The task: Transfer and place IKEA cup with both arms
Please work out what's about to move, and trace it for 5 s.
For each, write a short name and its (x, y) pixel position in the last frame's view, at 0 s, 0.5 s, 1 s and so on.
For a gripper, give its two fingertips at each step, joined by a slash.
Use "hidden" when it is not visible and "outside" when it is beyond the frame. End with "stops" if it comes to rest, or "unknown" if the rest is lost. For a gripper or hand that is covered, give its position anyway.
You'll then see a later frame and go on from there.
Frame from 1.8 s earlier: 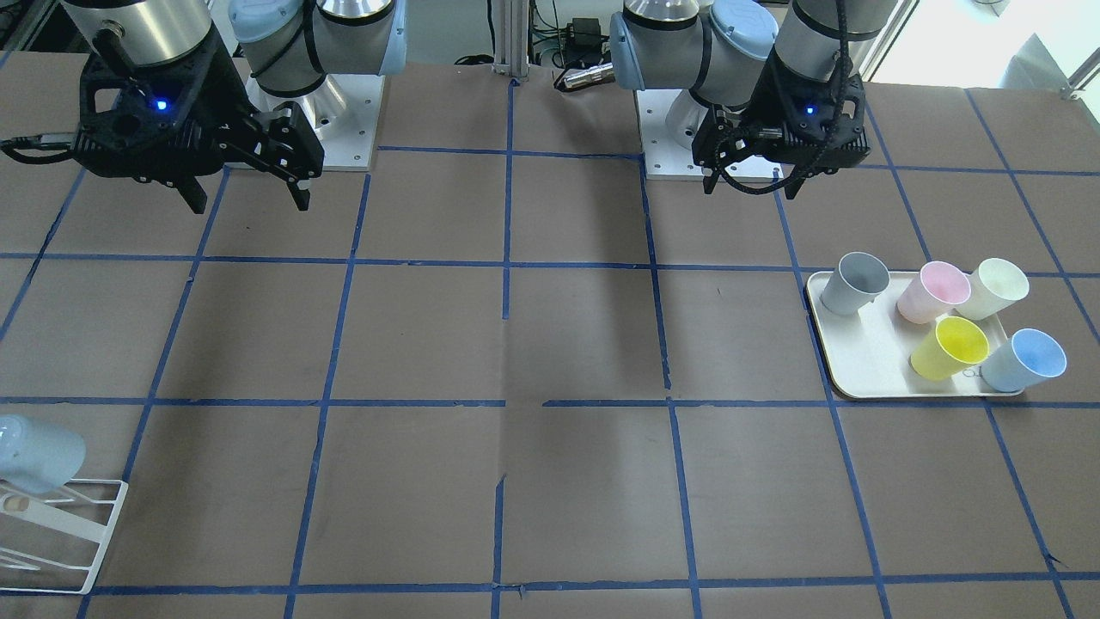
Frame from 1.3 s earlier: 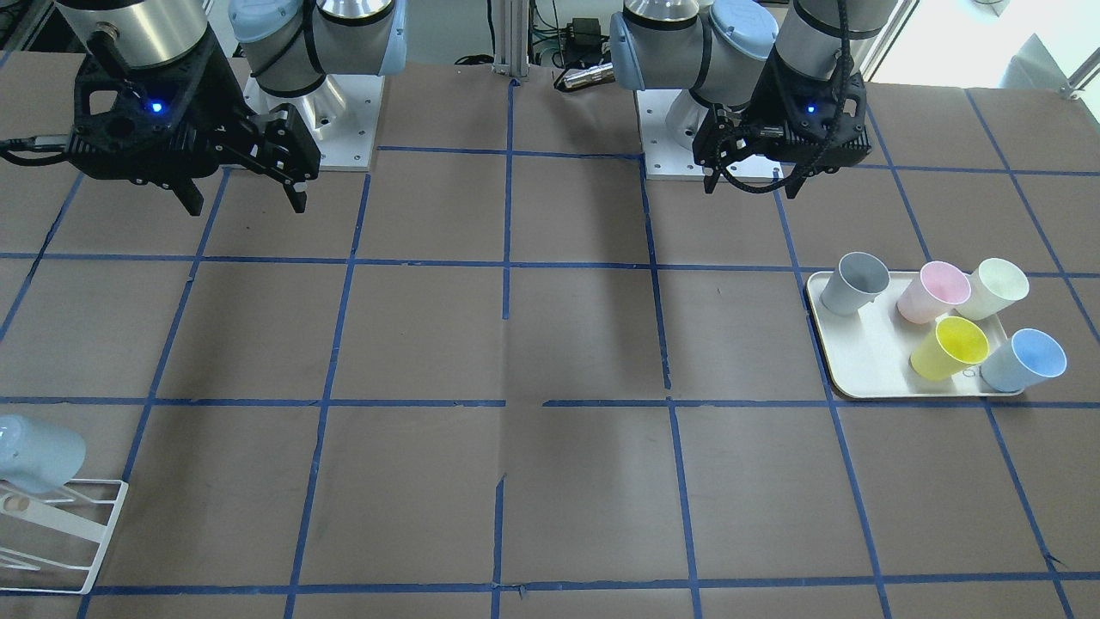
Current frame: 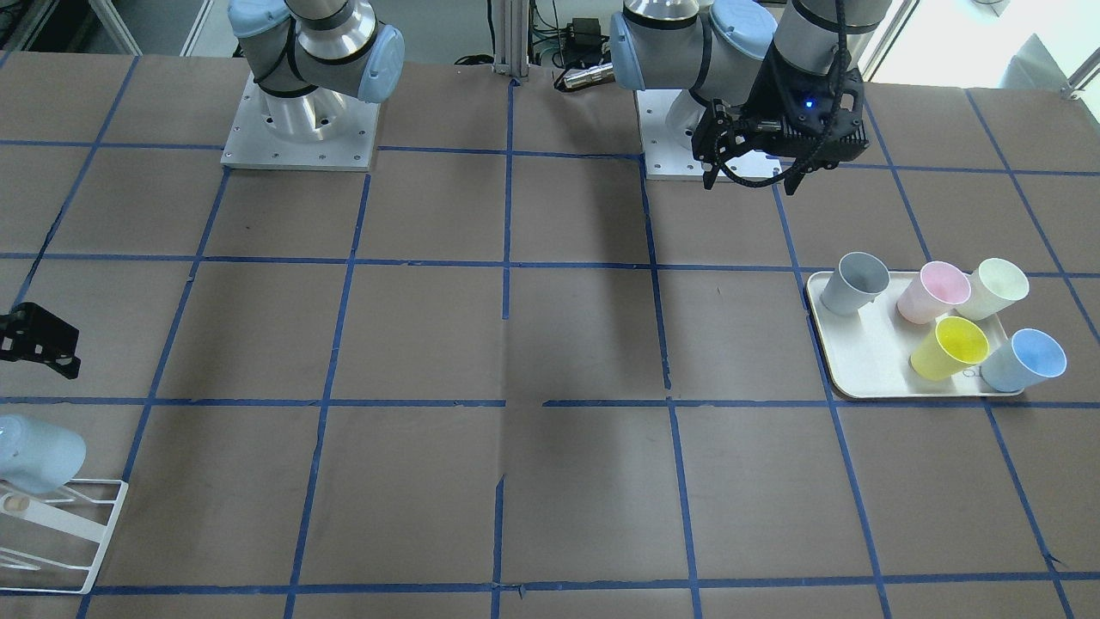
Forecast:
light blue cup: (34, 452) (34, 452) (34, 452) (34, 452) (30, 433) (23, 403) (16, 373) (110, 305) (214, 243) (306, 219) (362, 188)
robot's left gripper: (783, 191)/(709, 186) (783, 191)/(709, 186) (785, 187)/(710, 182) (786, 182)/(711, 178) (785, 181)/(711, 177) (784, 181)/(709, 177) (785, 183)/(710, 179) (784, 189)/(710, 184) (787, 204)/(727, 190) (737, 198)/(698, 163) (688, 173)/(676, 122)
robot's right gripper: (69, 371)/outside (34, 406)/outside (47, 430)/outside (54, 440)/outside (45, 445)/outside (29, 440)/outside (11, 367)/outside (107, 272)/(36, 285) (236, 227)/(172, 238) (342, 196)/(295, 215) (353, 173)/(329, 191)

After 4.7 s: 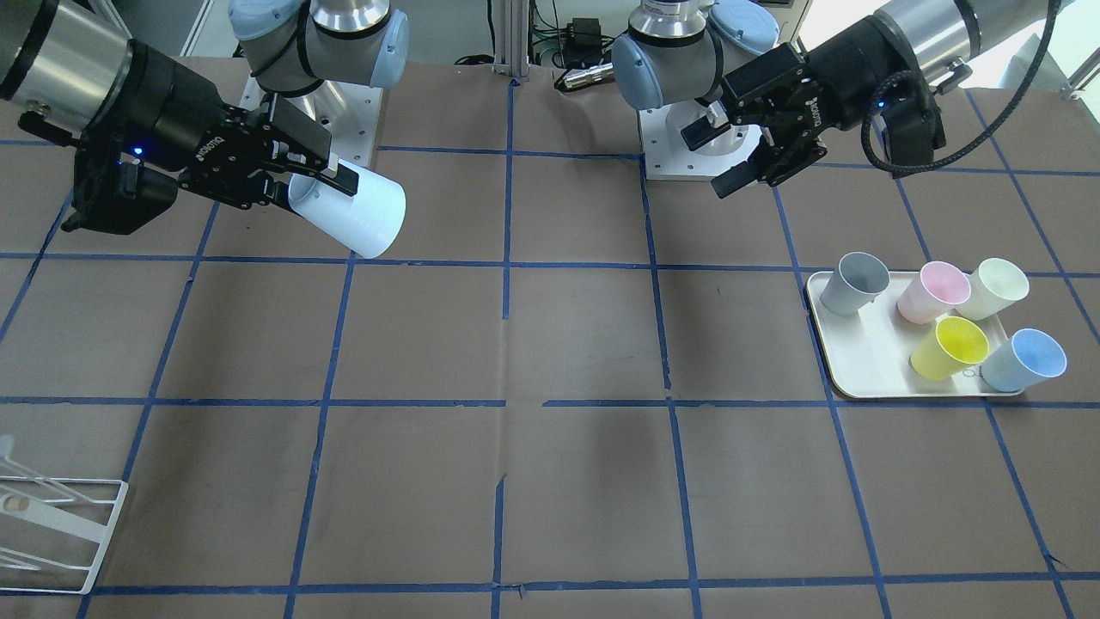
light blue cup: (349, 208) (374, 170) (398, 132) (441, 108) (488, 88) (536, 67) (537, 78) (538, 89) (539, 84) (539, 78) (572, 103)
robot's left gripper: (710, 189)/(684, 144) (671, 158)/(678, 100) (630, 140)/(656, 73) (591, 119)/(614, 38) (584, 106)/(611, 18) (576, 111)/(603, 27) (570, 97)/(595, 14) (566, 87)/(591, 8) (559, 75)/(575, 24) (558, 60)/(564, 39) (559, 48)/(560, 45)
robot's right gripper: (353, 186)/(314, 206) (359, 157)/(345, 172) (376, 123)/(376, 128) (415, 105)/(413, 109) (482, 75)/(470, 86) (520, 61)/(505, 74) (523, 64)/(508, 78) (522, 83)/(508, 95) (523, 83)/(508, 95) (528, 75)/(510, 90) (523, 69)/(501, 89)

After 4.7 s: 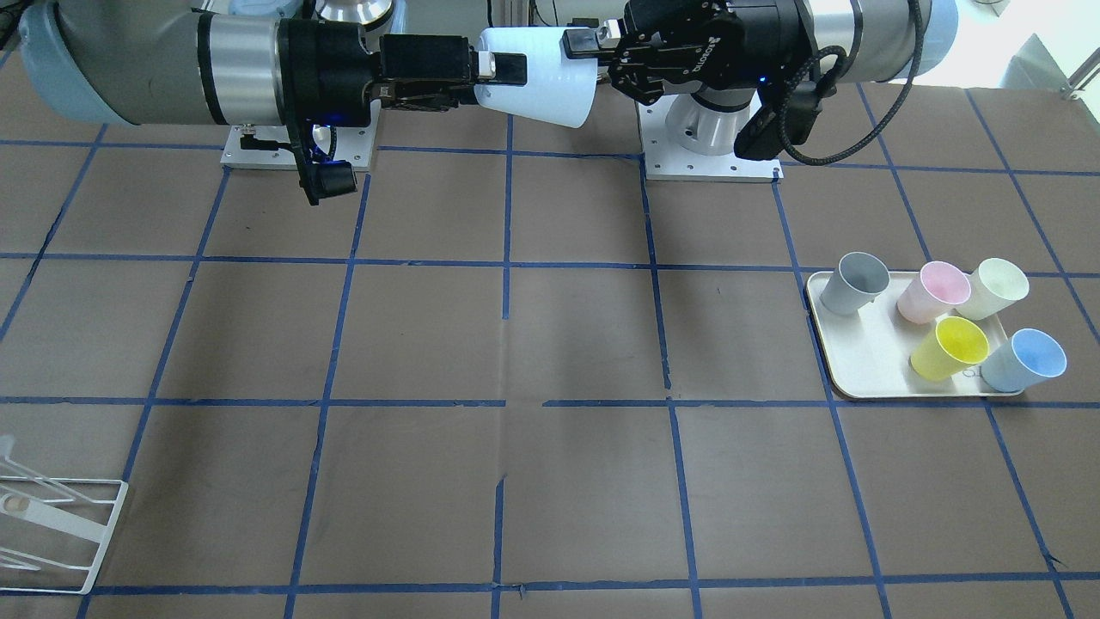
light blue cup: (540, 76) (600, 126) (661, 176) (722, 226) (802, 271) (884, 316) (906, 339) (899, 348) (884, 344) stops
robot's left gripper: (559, 54)/(562, 42) (561, 47)/(562, 44) (610, 120)/(610, 118) (716, 212)/(715, 212) (804, 255)/(802, 255) (873, 313)/(871, 313) (890, 343)/(888, 343) (882, 347)/(880, 346) (871, 345)/(869, 345) (872, 341)/(857, 339) (914, 306)/(850, 300)
robot's right gripper: (524, 71)/(503, 90) (518, 74)/(497, 95) (469, 108)/(447, 131) (413, 159)/(365, 175) (348, 200)/(280, 202) (324, 234)/(246, 224) (298, 245)/(214, 235) (292, 230)/(202, 226) (297, 231)/(207, 228) (292, 245)/(198, 241) (292, 248)/(198, 244)

